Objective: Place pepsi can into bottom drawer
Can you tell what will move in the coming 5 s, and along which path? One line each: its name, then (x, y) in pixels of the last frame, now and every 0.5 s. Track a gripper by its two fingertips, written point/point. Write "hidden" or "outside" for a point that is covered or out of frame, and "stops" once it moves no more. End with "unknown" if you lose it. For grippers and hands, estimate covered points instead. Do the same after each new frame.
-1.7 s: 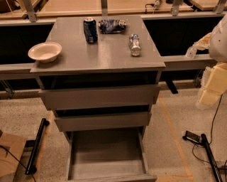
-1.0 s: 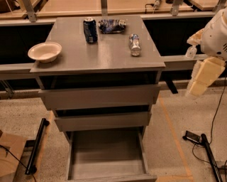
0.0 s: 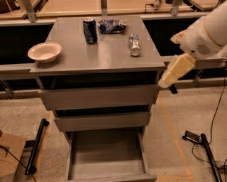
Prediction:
blue pepsi can: (90, 31) (90, 31) (90, 31) (90, 31) (90, 31) (90, 31) (90, 31) (90, 31) (88, 31) (89, 29) (95, 24)
robot gripper with yellow fingers: (162, 85)/(172, 39) (140, 63)/(150, 22) (121, 49)/(134, 9) (108, 42)/(123, 5) (101, 43)/(119, 10) (95, 41)/(111, 14) (88, 42)/(99, 18) (81, 40)/(92, 19) (74, 37)/(85, 20) (77, 30)/(83, 22) (83, 24)/(89, 16)

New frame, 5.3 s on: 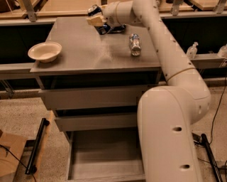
blue pepsi can: (99, 20) (109, 17) (118, 15) (116, 25) (115, 44) (110, 76) (105, 92) (103, 96) (97, 112) (93, 127) (94, 134)
robot gripper with yellow fingers: (87, 21)/(94, 11) (95, 17)/(102, 7) (103, 14)/(111, 3) (101, 27)/(109, 13) (103, 45)/(111, 31) (99, 76)/(106, 64) (93, 94)/(101, 82) (92, 97)/(99, 85) (87, 114)/(93, 101) (84, 130)/(89, 117) (85, 137)/(91, 125)

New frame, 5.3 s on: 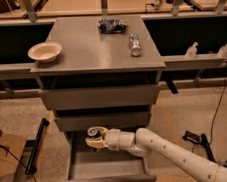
blue pepsi can: (95, 139) (96, 139) (98, 136) (98, 136) (95, 144) (90, 155) (88, 162) (86, 165) (86, 165) (86, 167) (87, 170)
robot gripper with yellow fingers: (86, 141)/(92, 130) (88, 142)/(92, 130) (90, 140)/(95, 128) (91, 139)/(96, 128) (88, 147)/(92, 136) (84, 158)/(87, 147) (81, 165)/(84, 154) (80, 168)/(83, 157) (80, 169)/(82, 157) (81, 171)/(83, 157) (85, 175)/(84, 153)

